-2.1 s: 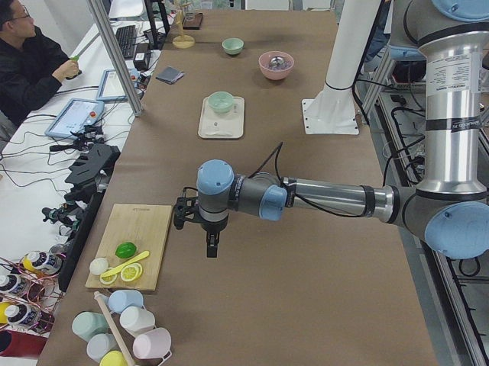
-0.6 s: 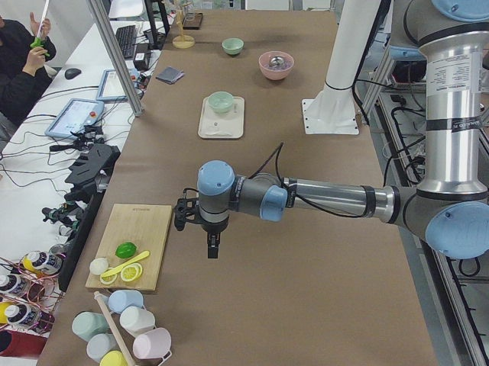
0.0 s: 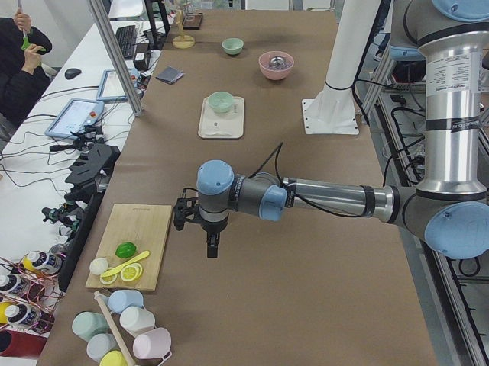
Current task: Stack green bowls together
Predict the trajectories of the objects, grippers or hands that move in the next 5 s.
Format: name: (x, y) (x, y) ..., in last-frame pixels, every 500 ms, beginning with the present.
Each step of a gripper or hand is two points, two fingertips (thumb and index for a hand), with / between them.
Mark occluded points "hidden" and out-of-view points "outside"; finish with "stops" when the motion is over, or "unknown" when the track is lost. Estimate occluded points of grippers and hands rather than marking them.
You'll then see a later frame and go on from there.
green bowl: hidden hidden hidden (213, 194) (213, 194) (213, 194) (213, 194) (213, 194) (210, 176) (206, 145) (207, 122)
green-handled reacher tool: (24, 29) (46, 35) (68, 41) (90, 46) stops
hand on the left: (34, 46)/(44, 48) (48, 49)/(57, 53) (63, 53)/(70, 58) (78, 56)/(83, 62) (79, 59)/(85, 65) (80, 62)/(86, 67) stops
robot's left gripper: (212, 254)/(214, 228) (212, 254)/(214, 228) (201, 239)/(206, 214) (194, 203)/(200, 182) (193, 215)/(200, 196) (193, 219)/(200, 200) (200, 213)/(206, 197) (208, 208)/(211, 200) (210, 202)/(210, 201) (202, 158)/(202, 157) (209, 128)/(209, 127)
robot's right gripper: (232, 8)/(232, 2) (232, 8)/(232, 2) (230, 7)/(231, 2) (228, 11)/(229, 6) (227, 14)/(228, 9) (226, 15)/(227, 9) (226, 16)/(227, 10) (226, 17)/(227, 11) (225, 17)/(227, 11) (224, 20)/(225, 14) (224, 30)/(224, 23)

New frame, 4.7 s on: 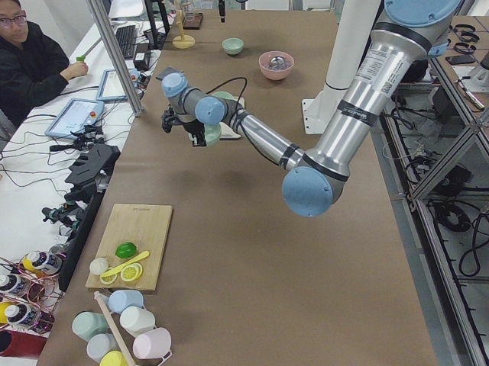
green bowl: (206, 133) (208, 116) (209, 108) (210, 108) (210, 106) (212, 103) (213, 100) (215, 98) (217, 98) stops
green bowl: (233, 46) (233, 46) (233, 46) (233, 46) (232, 45) (228, 43) (224, 40) (220, 38) stops
hand on the left: (80, 63)/(86, 67) (81, 62)/(88, 68) (75, 59)/(82, 65) (65, 55)/(71, 59) (57, 52)/(62, 55) outside outside outside outside outside outside
robot's left gripper: (205, 144)/(205, 143) (210, 123)/(210, 123) (211, 119)/(211, 118) (212, 118)/(212, 117) (212, 118)/(212, 117) (213, 118)/(212, 117) (217, 110)/(217, 110) (216, 106)/(216, 106) (219, 103)/(219, 103) stops
robot's right gripper: (224, 24)/(224, 18) (227, 31)/(226, 25) (229, 39)/(229, 32) (230, 41)/(230, 36) (231, 43)/(231, 41) (230, 41)/(230, 41) (225, 36)/(225, 36) (221, 35)/(221, 35) stops

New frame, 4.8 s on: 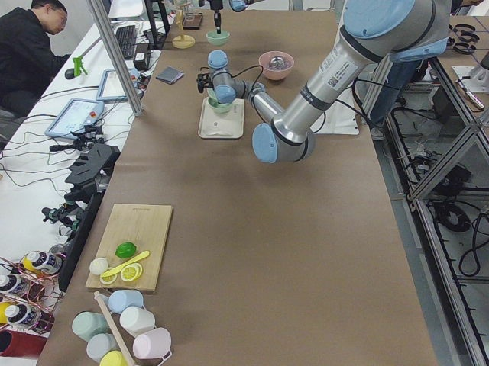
green bowl: (218, 37) (215, 41) (212, 44) (212, 55) (215, 73) (216, 80) (217, 86) (217, 90) (218, 92) stops
green-handled reacher tool: (91, 49) (91, 49) (91, 49) (91, 49) (91, 49) (91, 49) (91, 49) (91, 48) (90, 45) (89, 43) (82, 40)
hand on the left: outside outside outside outside (58, 58)/(65, 55) (65, 61)/(72, 61) (73, 65)/(80, 68) (76, 66)/(83, 71) (73, 63)/(79, 68) (69, 60)/(75, 65) (58, 55)/(65, 59)
robot's left gripper: (221, 102)/(221, 101) (218, 107)/(218, 99) (208, 109)/(207, 93) (195, 120)/(195, 103) (190, 126)/(191, 108) (189, 128)/(191, 110) (189, 128)/(190, 111) (189, 129)/(190, 111) (189, 129)/(190, 112) (184, 134)/(185, 116) (166, 165)/(171, 146)
robot's right gripper: (220, 35)/(220, 34) (219, 35)/(220, 35) (214, 35)/(214, 35) (215, 53)/(215, 53) (218, 69)/(218, 69) (217, 82)/(217, 82) (219, 85)/(219, 85) (219, 85)/(219, 84) (218, 84)/(220, 82) (214, 73)/(217, 70) (213, 52)/(217, 49)

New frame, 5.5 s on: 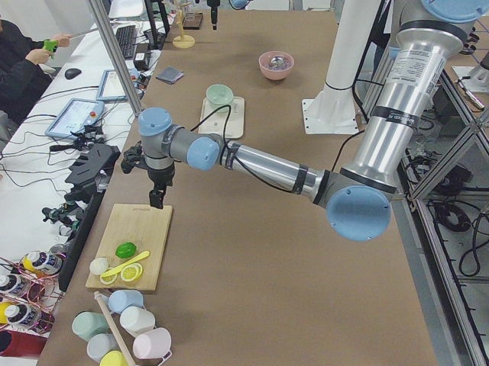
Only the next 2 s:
green-handled reacher tool: (75, 37) (83, 42) (91, 46) (95, 49) (96, 50)
hand on the left: (46, 50)/(53, 53) (61, 53)/(67, 60) (75, 57)/(81, 66) (83, 58)/(88, 67) (84, 56)/(89, 63)
robot's left gripper: (160, 206)/(169, 185) (172, 230)/(181, 207) (182, 252)/(189, 228) (184, 265)/(188, 238) (184, 265)/(188, 239)
robot's right gripper: (215, 32)/(216, 26) (229, 14)/(228, 7) (237, 8)/(237, 1) stops

